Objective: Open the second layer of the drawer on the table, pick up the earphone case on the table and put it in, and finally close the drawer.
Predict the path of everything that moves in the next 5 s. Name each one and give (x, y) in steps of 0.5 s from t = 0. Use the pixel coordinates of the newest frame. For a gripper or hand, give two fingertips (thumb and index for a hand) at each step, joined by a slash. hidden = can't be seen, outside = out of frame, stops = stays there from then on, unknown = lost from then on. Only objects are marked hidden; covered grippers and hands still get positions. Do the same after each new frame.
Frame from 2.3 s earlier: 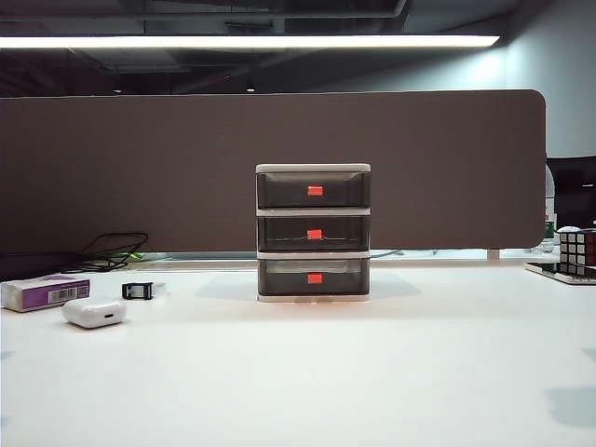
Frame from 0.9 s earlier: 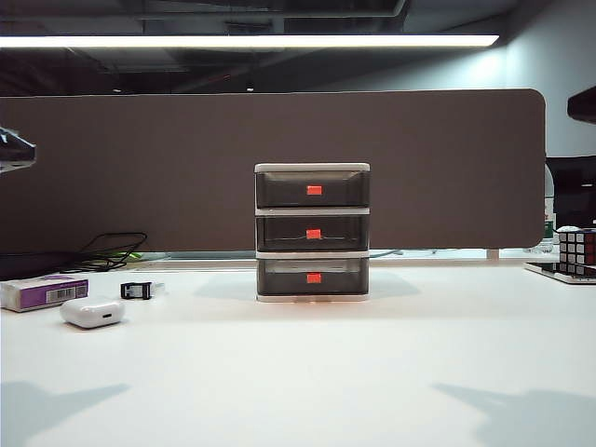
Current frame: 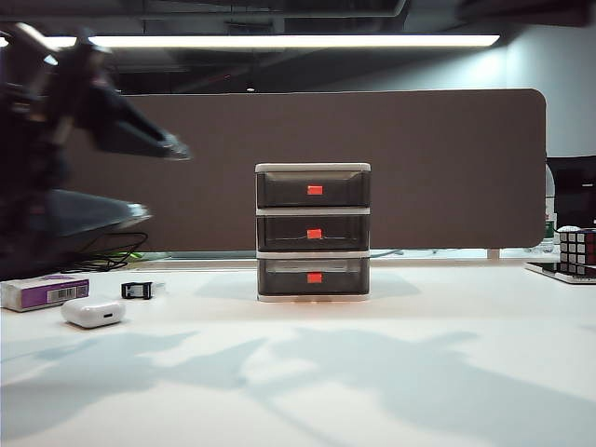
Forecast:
robot's left gripper: (153, 208)/(192, 148) (232, 223)/(259, 161) (286, 220)/(308, 158) (304, 247)/(320, 184) (313, 257)/(316, 194) (319, 257)/(320, 197) (314, 258)/(316, 198) (317, 253)/(319, 202) (315, 250)/(316, 207) (323, 247)/(325, 215) (317, 246)/(320, 216)
robot's right gripper: (449, 13)/(449, 13) (377, 80)/(377, 80) (333, 103)/(333, 103) (315, 129)/(315, 129) (309, 149)/(309, 149) (306, 152)/(306, 152) (305, 162)/(305, 162) stops

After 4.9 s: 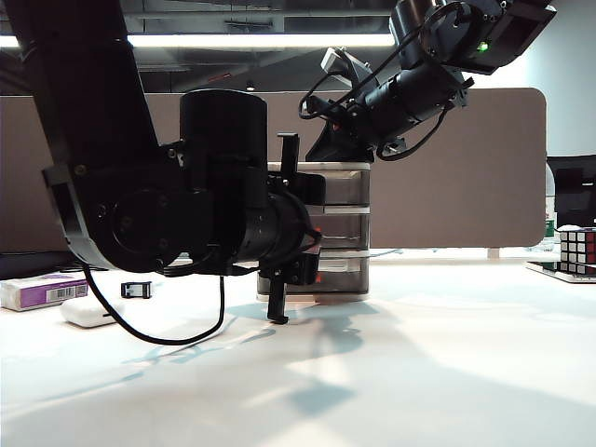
translucent middle drawer with red handle: (314, 234) (314, 234) (308, 231) (304, 229) (304, 231) (308, 232) (319, 235) (340, 239) (341, 245) stops
white-framed three-tier drawer cabinet: (313, 232) (313, 232) (308, 231) (303, 231) (303, 232) (305, 234) (308, 235) (307, 236) (300, 236) stops
robot's left gripper: (319, 247)/(322, 215) (318, 232)/(318, 229) (316, 232)/(316, 227) (316, 234)/(316, 229) (318, 234)/(318, 229) (326, 232)/(326, 227) (348, 239)/(348, 234) (358, 249)/(359, 243) (361, 268)/(362, 261) (370, 304)/(389, 219) (167, 212)/(191, 162)
robot's right gripper: (305, 165)/(305, 165) (305, 165)/(305, 165) (303, 166)/(303, 166) (298, 166)/(298, 166) (256, 149)/(256, 149) (256, 158)/(256, 158) (254, 161)/(254, 161) (251, 161)/(251, 161) stops

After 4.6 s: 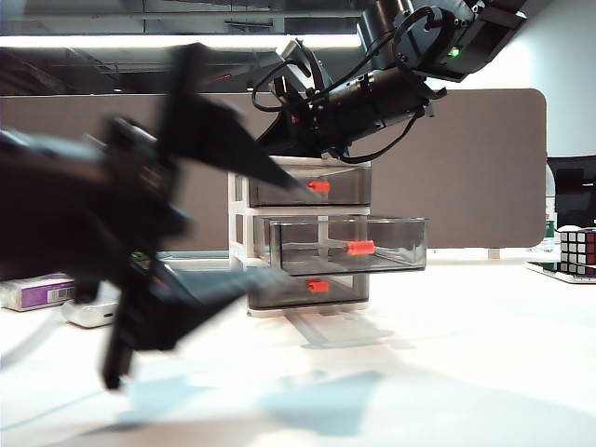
white earphone case: (94, 312) (94, 312) (94, 312) (94, 312) (94, 312) hidden hidden hidden (116, 251) (139, 268) (142, 264)
robot's left gripper: (277, 268)/(298, 183) (144, 208)/(171, 167) (84, 187)/(120, 153) (37, 243)/(104, 247) (70, 288)/(122, 307) (77, 303)/(126, 325) (86, 308)/(119, 323) (83, 301)/(112, 314) (134, 183)/(152, 188) (104, 168)/(160, 198) (49, 176)/(108, 188)

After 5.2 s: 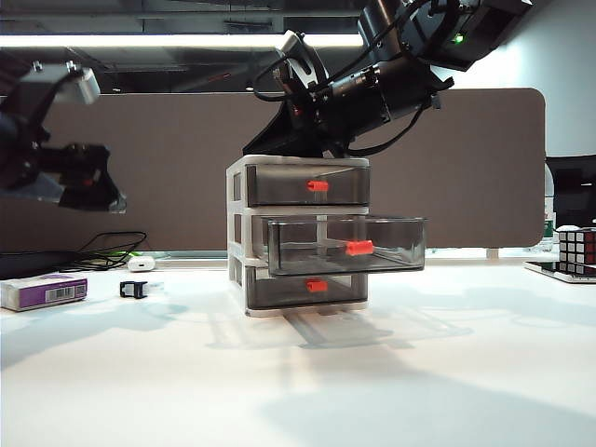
white earphone case: (142, 264) (142, 264) (142, 264) (142, 264) (142, 264) (142, 263) (154, 260) (120, 284) (86, 311) stops
human hand: outside outside outside outside outside (123, 260)/(141, 249) (149, 263)/(155, 252) (97, 288)/(126, 271) (45, 316)/(100, 294) outside outside
robot's left gripper: (69, 195)/(125, 206) (70, 181)/(127, 193) stops

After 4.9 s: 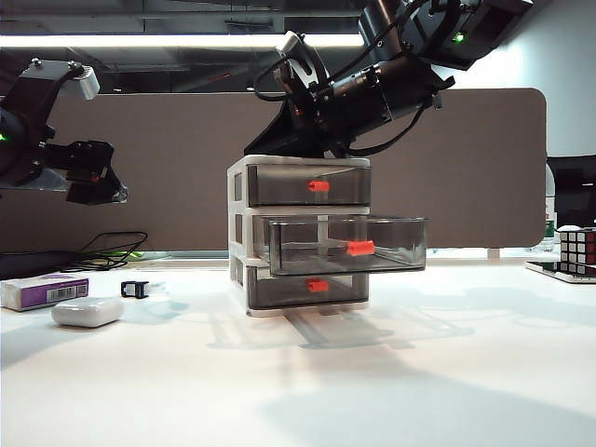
white earphone case: (88, 312) (88, 312) (88, 312) (88, 312) (88, 312) (88, 312) (91, 313) (94, 314) (92, 315) (88, 314) (92, 269)
robot's left gripper: (69, 185)/(126, 197) (69, 185)/(126, 197) (69, 185)/(126, 197) (69, 185)/(126, 197) (78, 180)/(133, 189) (68, 300)/(128, 292) (82, 314)/(137, 302) (85, 317)/(142, 328) (74, 325)/(130, 335) (83, 328)/(120, 334) (63, 324)/(101, 329)

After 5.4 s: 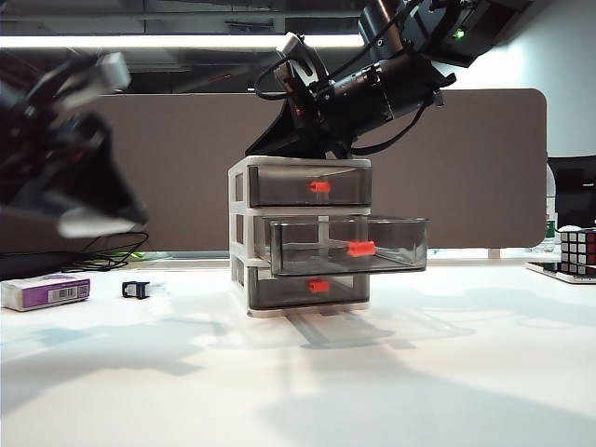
white earphone case: (96, 222) (186, 177) (262, 149) (296, 185) (301, 193) (320, 249) (320, 249) (315, 246) (309, 243) (296, 241) (289, 239)
translucent middle drawer with red handle: (341, 245) (341, 245) (341, 245) (341, 245) (341, 245) (341, 245) (340, 245) (332, 242) (322, 240) (310, 237) (304, 236)
robot's left gripper: (104, 223)/(140, 220) (195, 170)/(232, 156) (265, 152)/(302, 134) (299, 188)/(337, 174) (303, 195)/(342, 181) (300, 191)/(347, 172) (323, 147)/(327, 145) (340, 246)/(343, 245) (325, 254)/(328, 254) (283, 234)/(285, 235) (277, 237)/(280, 237)

